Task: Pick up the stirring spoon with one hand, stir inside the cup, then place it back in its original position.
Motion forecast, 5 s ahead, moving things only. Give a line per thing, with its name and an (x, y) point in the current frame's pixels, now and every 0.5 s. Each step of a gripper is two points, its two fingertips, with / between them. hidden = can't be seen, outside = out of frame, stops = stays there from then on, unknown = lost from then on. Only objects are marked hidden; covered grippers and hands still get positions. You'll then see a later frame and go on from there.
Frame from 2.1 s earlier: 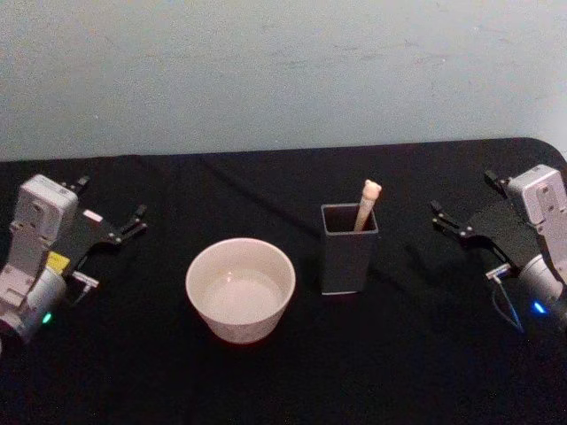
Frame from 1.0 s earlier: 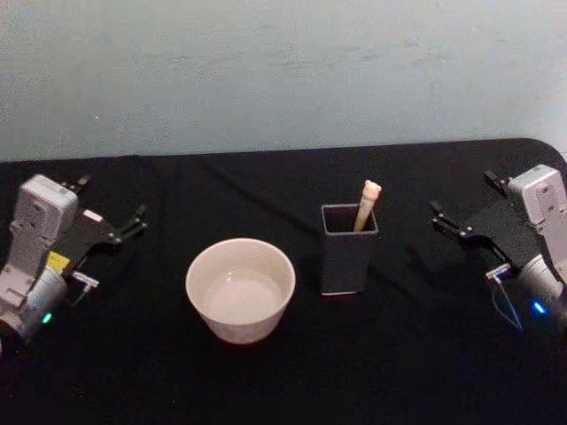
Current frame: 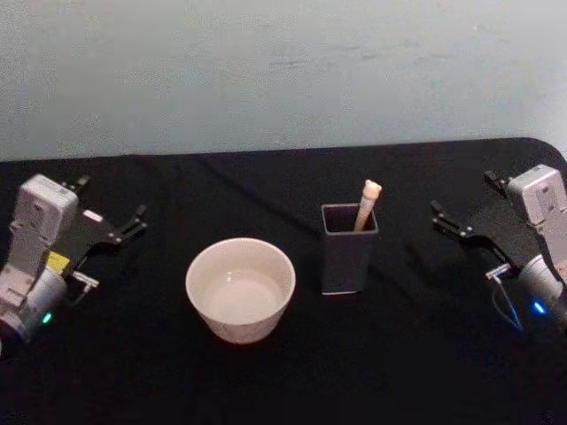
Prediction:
metal spoon with cream bear handle: (357, 231) (357, 231) (357, 231) (357, 231) (357, 231) (357, 231) (357, 231) (357, 231) (356, 230) (353, 228) (353, 191)
robot's right gripper: (438, 205)/(489, 177) (438, 205)/(489, 177) (429, 205)/(479, 177) (405, 226)/(444, 195) (373, 225)/(408, 193) (350, 210)/(385, 181) (345, 207)/(379, 179) (349, 203)/(375, 182) (359, 196)/(369, 188) (357, 191)/(365, 184) (360, 153)/(368, 145)

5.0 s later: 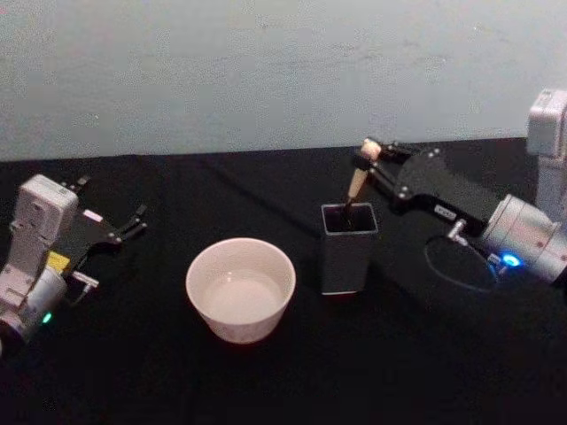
metal spoon with cream bear handle: (353, 191) (346, 148) (287, 192) (255, 229) (245, 249) (252, 253) (251, 262) (240, 278) (237, 258) (249, 250) (264, 265)
robot's right gripper: (360, 153)/(368, 145) (356, 112)/(365, 101) (287, 159)/(293, 146) (254, 203)/(259, 190) (240, 227)/(244, 214) (242, 227)/(247, 215) (264, 238)/(269, 225) (240, 258)/(244, 245) (227, 229)/(232, 217) (242, 223)/(248, 211) (263, 237)/(268, 225)

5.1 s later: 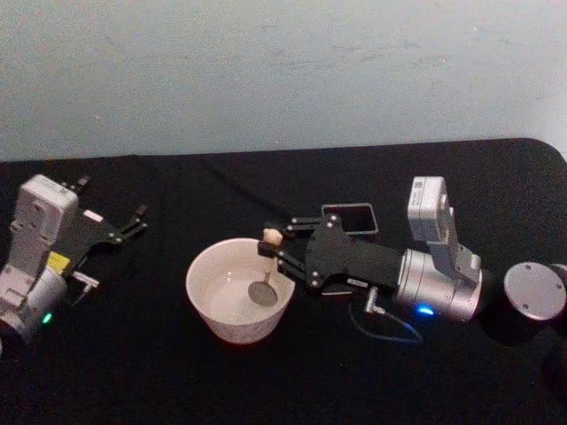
metal spoon with cream bear handle: (268, 269) (237, 275) (244, 257) (254, 245) (260, 263) (234, 274) (236, 257) (251, 251) (260, 259) (248, 269) (234, 257)
robot's right gripper: (263, 244)/(268, 231) (231, 249)/(236, 236) (234, 217)/(240, 206) (248, 215)/(254, 203) (259, 238)/(264, 225) (226, 248)/(232, 235) (231, 224)/(237, 212) (243, 221)/(249, 209) (261, 226)/(267, 215) (243, 250)/(248, 238) (223, 223)/(230, 211)

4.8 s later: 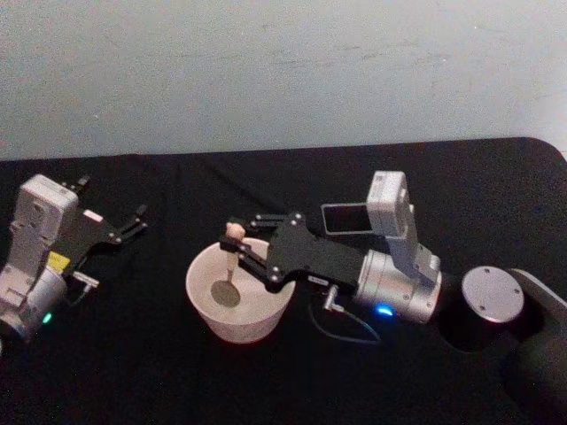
metal spoon with cream bear handle: (230, 267) (240, 242) (263, 209) (286, 175) (310, 151) (338, 162) (365, 173) (359, 197) (354, 215) (352, 224) (352, 229)
robot's right gripper: (226, 238)/(232, 226) (234, 210)/(241, 199) (242, 210)/(248, 199) (263, 170)/(270, 158) (332, 112)/(340, 99) (373, 122)/(381, 109) (375, 139)/(382, 127) (364, 160)/(371, 149) (355, 182)/(362, 173) (353, 192)/(360, 184) (352, 199)/(359, 192)

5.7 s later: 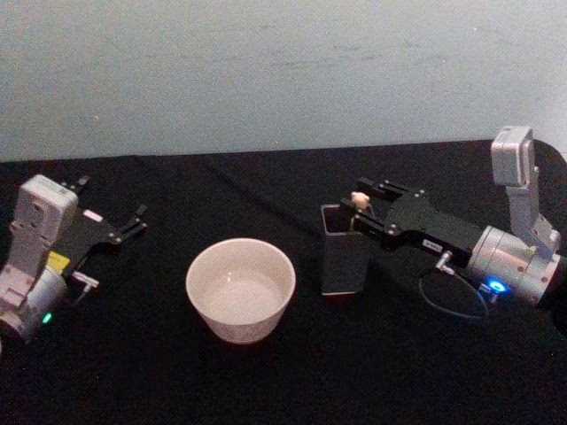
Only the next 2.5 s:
robot's right gripper: (346, 203)/(362, 185) (339, 211)/(370, 178) (364, 145)/(404, 114) (403, 166)/(451, 148) (395, 199)/(441, 180) (395, 198)/(441, 179)

